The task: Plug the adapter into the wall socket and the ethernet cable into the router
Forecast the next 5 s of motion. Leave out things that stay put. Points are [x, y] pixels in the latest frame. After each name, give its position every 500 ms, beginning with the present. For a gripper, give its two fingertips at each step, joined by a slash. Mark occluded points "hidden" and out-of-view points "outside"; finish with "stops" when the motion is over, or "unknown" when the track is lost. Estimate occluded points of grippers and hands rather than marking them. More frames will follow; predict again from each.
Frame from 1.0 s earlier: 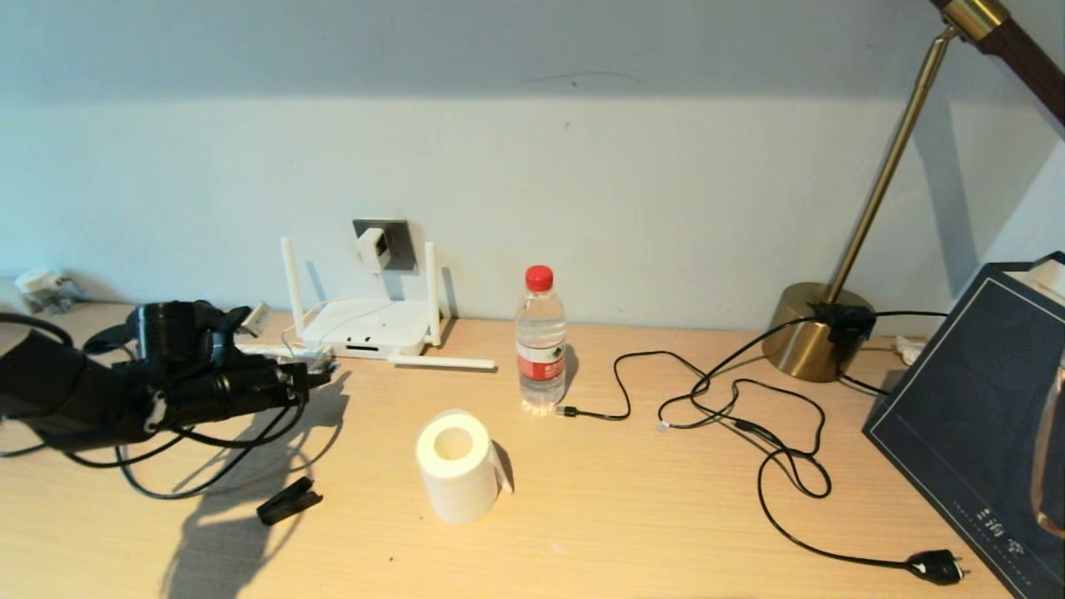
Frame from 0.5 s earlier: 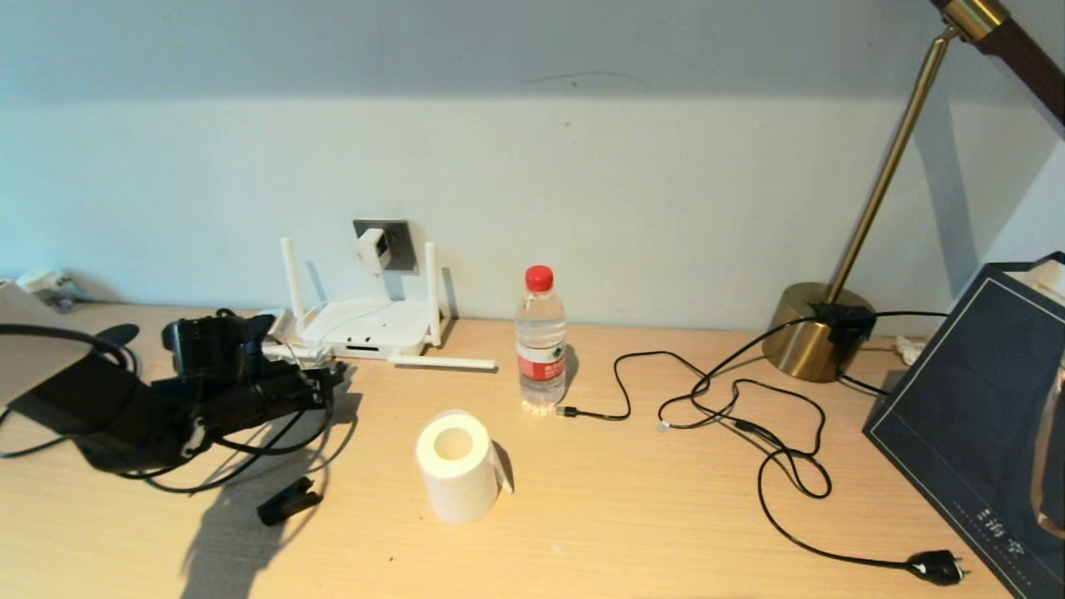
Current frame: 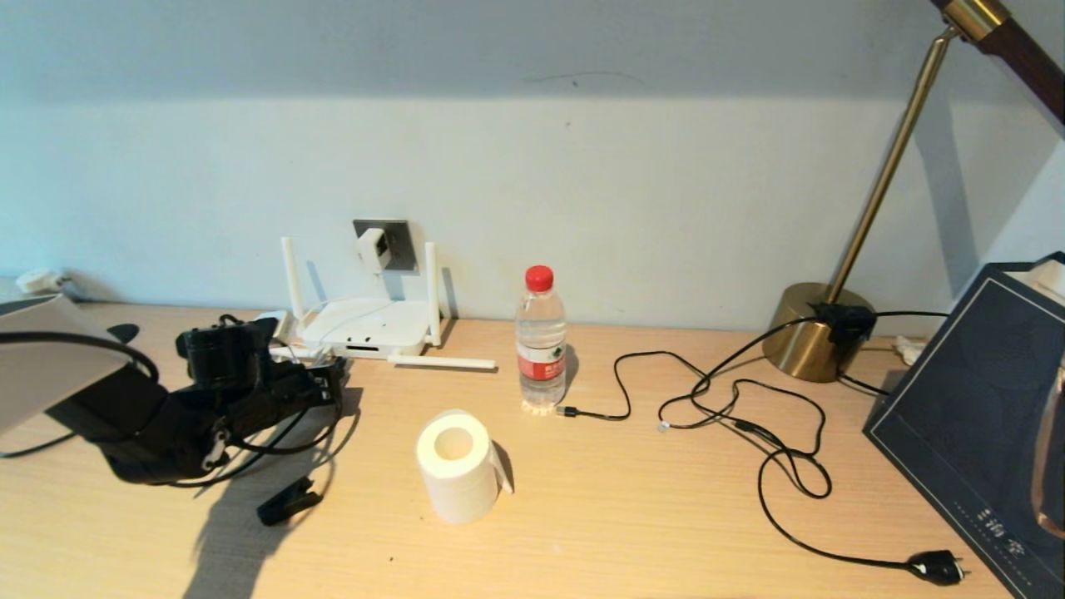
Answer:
robot's left gripper: [337, 375]/[340, 375] [340, 367]/[343, 367] [343, 364]/[346, 364] [342, 360]/[345, 359] [340, 361]/[343, 361] [339, 360]/[342, 360] [339, 358]/[342, 358] [339, 355]/[342, 355] [341, 354]/[344, 354] [328, 357]/[357, 357] [312, 376]/[362, 376]

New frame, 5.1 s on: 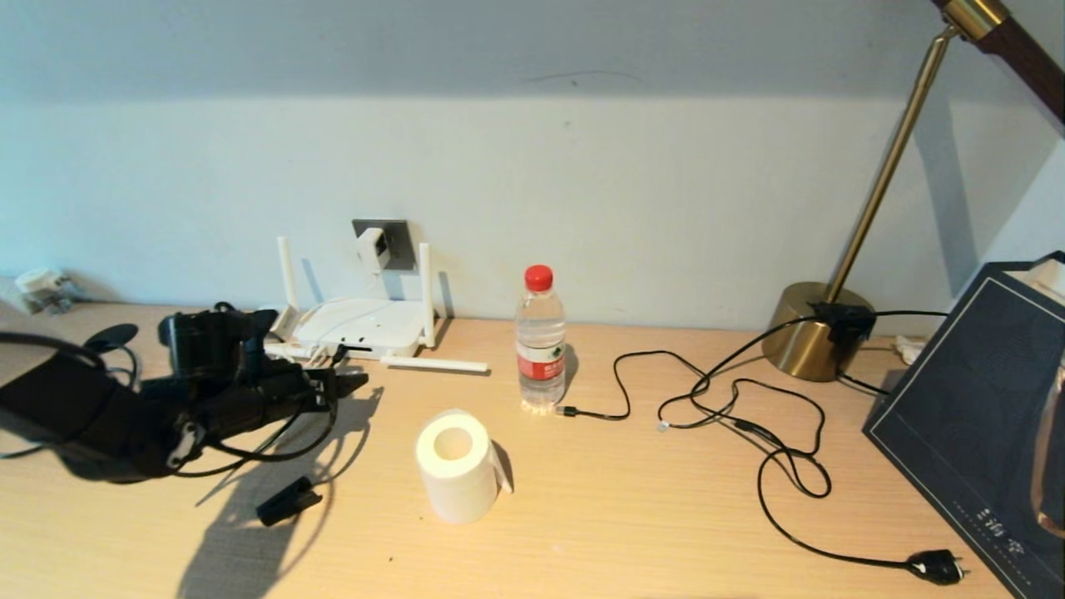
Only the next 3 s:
robot's left gripper: [309, 379]/[362, 380] [294, 377]/[349, 381] [230, 365]/[233, 365] outside outside outside outside

